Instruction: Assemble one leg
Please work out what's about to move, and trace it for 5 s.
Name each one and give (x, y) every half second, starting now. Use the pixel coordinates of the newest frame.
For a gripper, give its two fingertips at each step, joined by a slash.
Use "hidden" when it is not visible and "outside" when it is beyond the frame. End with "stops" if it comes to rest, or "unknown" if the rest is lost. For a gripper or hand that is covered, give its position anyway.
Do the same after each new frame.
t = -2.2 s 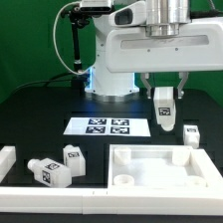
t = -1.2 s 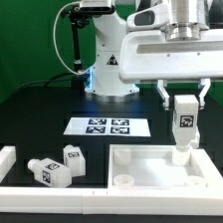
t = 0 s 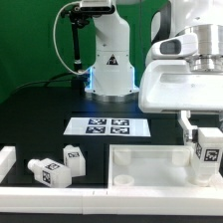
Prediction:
white table leg with marker tags: (207, 154) (205, 149) (202, 154) (200, 157) (197, 158) (194, 159) (192, 159) (193, 159) (195, 158) (196, 159) (197, 159)
gripper: (198, 141)/(217, 141) (195, 136)/(214, 136) (192, 141)/(210, 141) (190, 147)/(209, 148) (181, 146)/(210, 147) (168, 145)/(210, 146) (173, 149)/(217, 150) (183, 150)/(209, 151) (186, 150)/(205, 153) (187, 149)/(197, 155) (180, 146)/(202, 156)

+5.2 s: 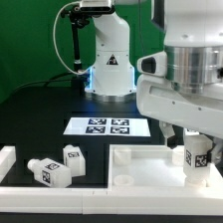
gripper: (177, 149)/(212, 160) (175, 149)/(218, 153) (185, 146)/(219, 146) (193, 145)/(211, 149) (195, 145)/(202, 152) (197, 145)/(209, 152) (188, 145)/outside (182, 154)/outside (193, 154)/(212, 155) (194, 153)/(210, 159) (200, 154)/(206, 160)

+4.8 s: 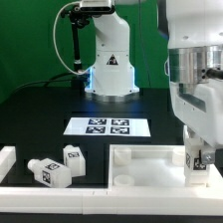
gripper: (199, 154)/(208, 160) (189, 154)/(210, 164) (178, 155)/(217, 163) (182, 158)/(216, 161) (191, 158)/(208, 161) (198, 158)/(203, 165) (191, 157)/(205, 167) (180, 157)/(218, 163) (178, 158)/(218, 163) (190, 158)/(205, 162) (196, 158)/(198, 165)

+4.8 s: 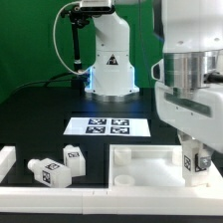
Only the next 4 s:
gripper: (192, 158)/(201, 164) (197, 158)/(198, 165) (185, 156)/(219, 164) (173, 158)/(217, 161) (180, 160)/(207, 161) (184, 158)/(202, 162) (191, 156)/(197, 163) (195, 155)/(194, 163) (197, 151)/(195, 163)

